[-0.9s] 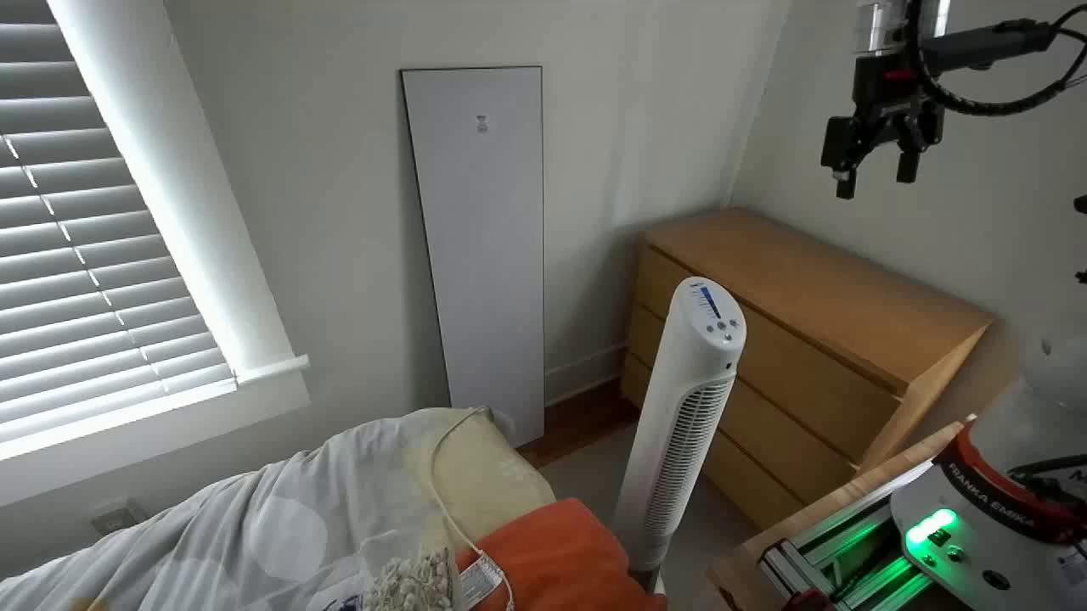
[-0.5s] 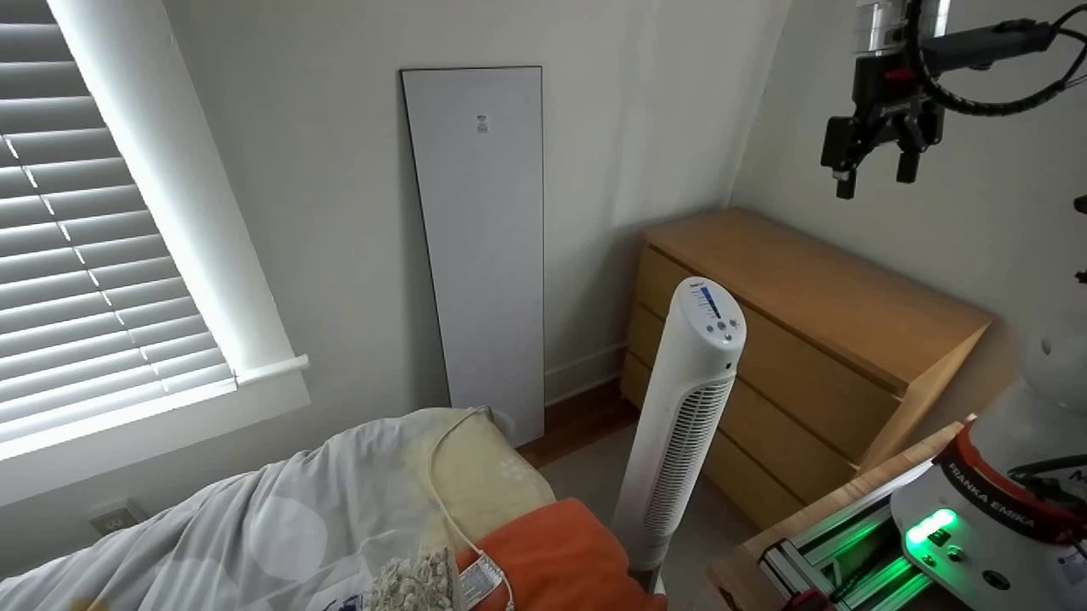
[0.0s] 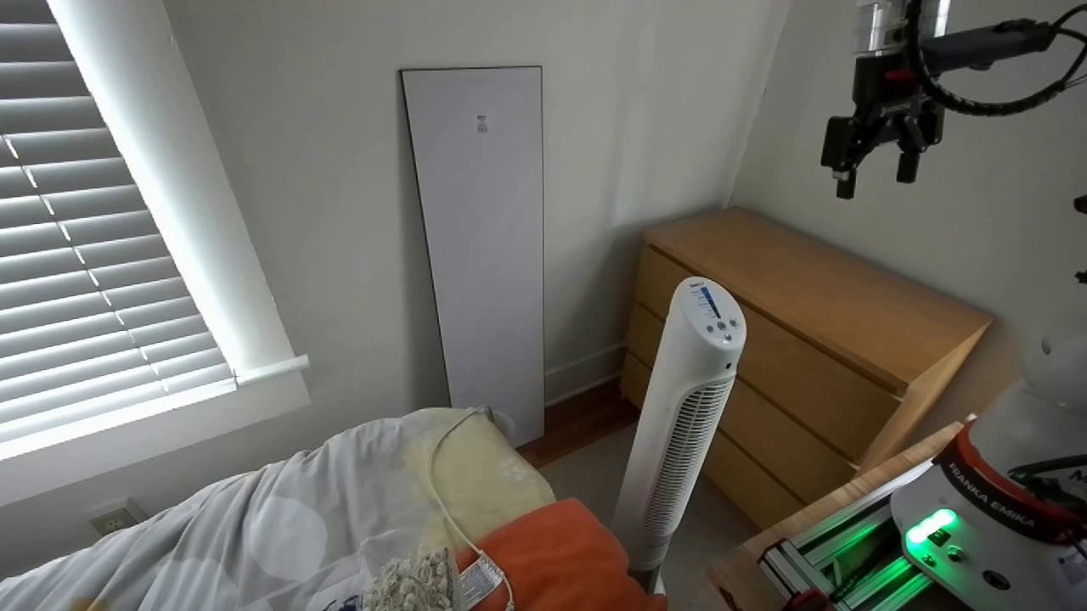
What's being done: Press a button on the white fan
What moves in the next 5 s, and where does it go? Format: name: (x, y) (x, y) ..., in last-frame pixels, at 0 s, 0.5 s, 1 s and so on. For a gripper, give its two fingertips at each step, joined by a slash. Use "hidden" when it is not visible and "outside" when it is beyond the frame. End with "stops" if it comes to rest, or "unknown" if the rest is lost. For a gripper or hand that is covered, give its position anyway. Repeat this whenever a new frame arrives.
gripper: (903, 182)/(848, 197) (903, 182)/(848, 197) (898, 188)/(844, 204) (855, 234)/(817, 246) (797, 277)/(787, 281) (748, 297)/(747, 297) (742, 302)/(742, 303) (742, 315)/(742, 316) (737, 323)/(737, 323) stops

